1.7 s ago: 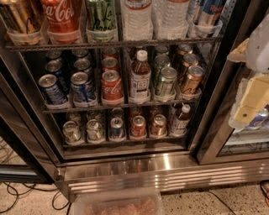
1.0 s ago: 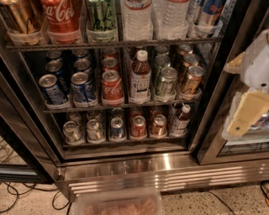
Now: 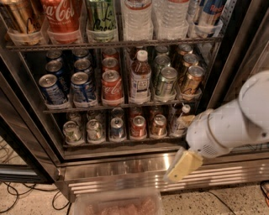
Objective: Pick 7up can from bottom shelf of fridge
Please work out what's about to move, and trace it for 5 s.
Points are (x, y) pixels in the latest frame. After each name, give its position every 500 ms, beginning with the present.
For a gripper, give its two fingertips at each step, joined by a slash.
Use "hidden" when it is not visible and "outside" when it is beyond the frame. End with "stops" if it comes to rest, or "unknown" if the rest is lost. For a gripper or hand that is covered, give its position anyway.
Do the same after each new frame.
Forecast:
yellow two-finger gripper: (178, 120)/(167, 180) (169, 126)/(158, 184) (157, 131)/(145, 190) (135, 134)/(121, 195) (120, 137)/(101, 195) (112, 137)/(88, 191) (111, 134)/(85, 184) (110, 134)/(84, 184) (109, 134)/(82, 181) (107, 136)/(77, 180) (105, 138)/(71, 178)

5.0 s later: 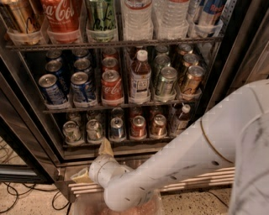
yellow two-finger gripper: (105, 138)/(71, 178) (105, 138)/(71, 177) (106, 138)/(71, 176) (104, 140)/(73, 173) (100, 142)/(76, 167) (99, 142)/(77, 162) (100, 140)/(76, 162) (100, 137)/(76, 160) (100, 134)/(76, 157) (102, 131)/(77, 154) (103, 128)/(79, 150)

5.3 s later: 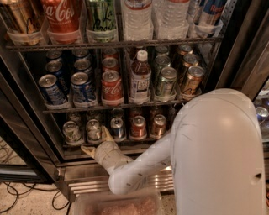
silver-green 7up can: (94, 131) (94, 130) (94, 130) (93, 130) (93, 131) (92, 130) (90, 130) (86, 129) (86, 131) (87, 135) (87, 138)
yellow two-finger gripper: (103, 126)/(81, 147) (103, 123)/(82, 143) (103, 120)/(83, 139) (102, 121)/(84, 137) (101, 122)/(84, 136) (100, 122)/(83, 136) (98, 121)/(82, 135) (94, 120)/(78, 136) (93, 121)/(77, 139) (93, 125)/(78, 144) (93, 128)/(78, 148)

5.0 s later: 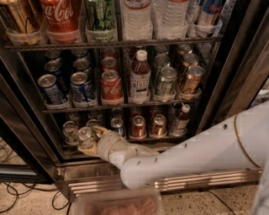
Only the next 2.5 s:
silver-green 7up can: (87, 138) (94, 143) (95, 151) (88, 155) (87, 157) (90, 158)
yellow two-finger gripper: (93, 128)/(78, 148) (99, 132)/(85, 153) (100, 139)/(86, 163) (93, 144)/(79, 169) (92, 145)/(77, 170) (95, 146)/(81, 173)

